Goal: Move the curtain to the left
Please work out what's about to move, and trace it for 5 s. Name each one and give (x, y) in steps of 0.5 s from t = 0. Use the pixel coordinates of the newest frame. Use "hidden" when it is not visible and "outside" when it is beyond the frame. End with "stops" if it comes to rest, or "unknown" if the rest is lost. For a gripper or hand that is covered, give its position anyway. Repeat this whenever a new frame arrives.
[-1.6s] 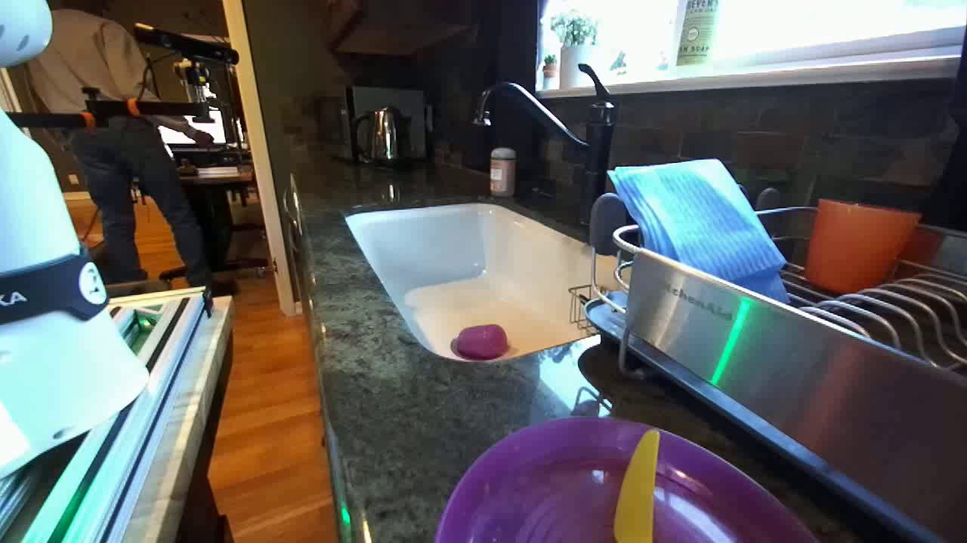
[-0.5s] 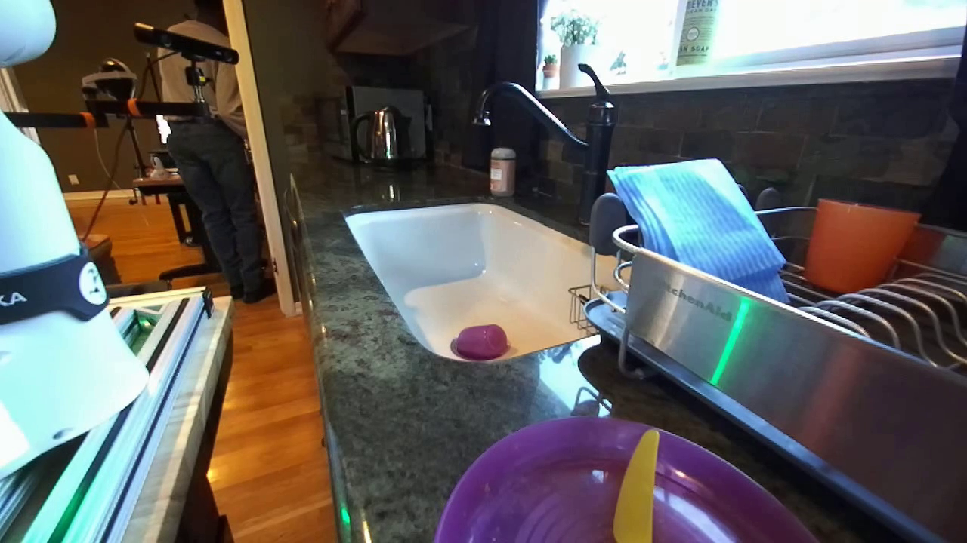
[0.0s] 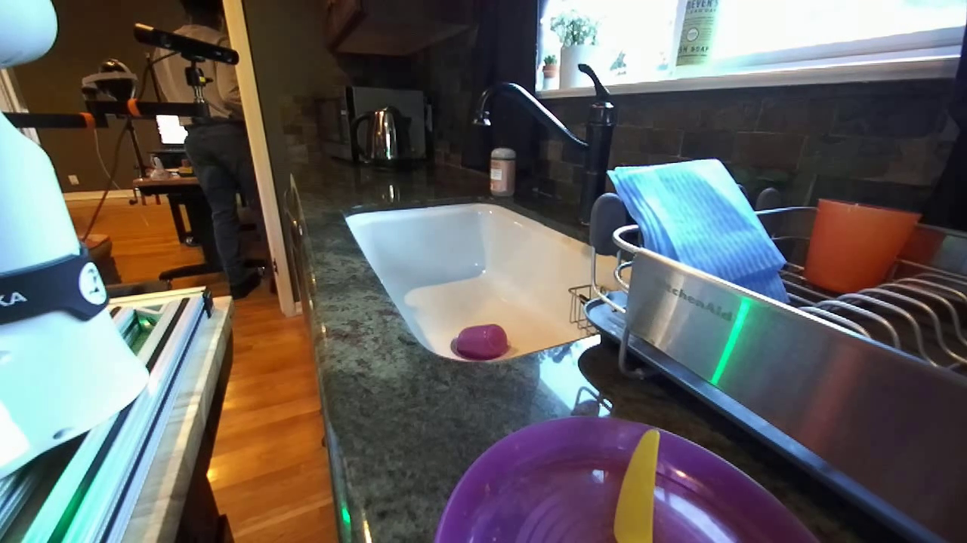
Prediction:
black curtain: (956, 158) (956, 158) (956, 158) (956, 158) (956, 158) (956, 158) (956, 158) (956, 158) (947, 148) stops

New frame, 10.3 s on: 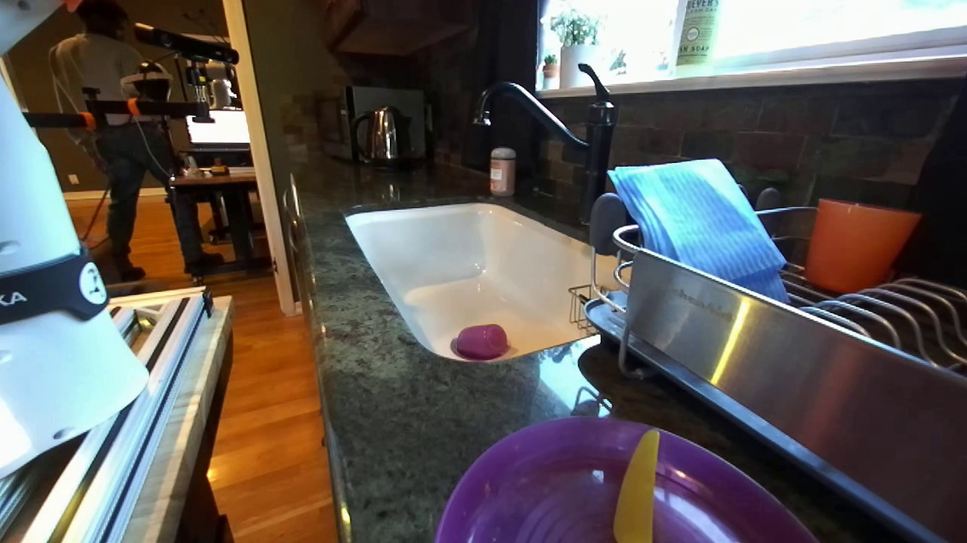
black curtain: (946, 158) (946, 158) (946, 158) (941, 152) (926, 133) (902, 120) (873, 115) (820, 109) (813, 109) (811, 109) (805, 111)
orange plastic cup: (860, 246) (860, 246) (860, 246) (859, 246) (857, 246) (852, 244) (834, 237) (853, 244) stops

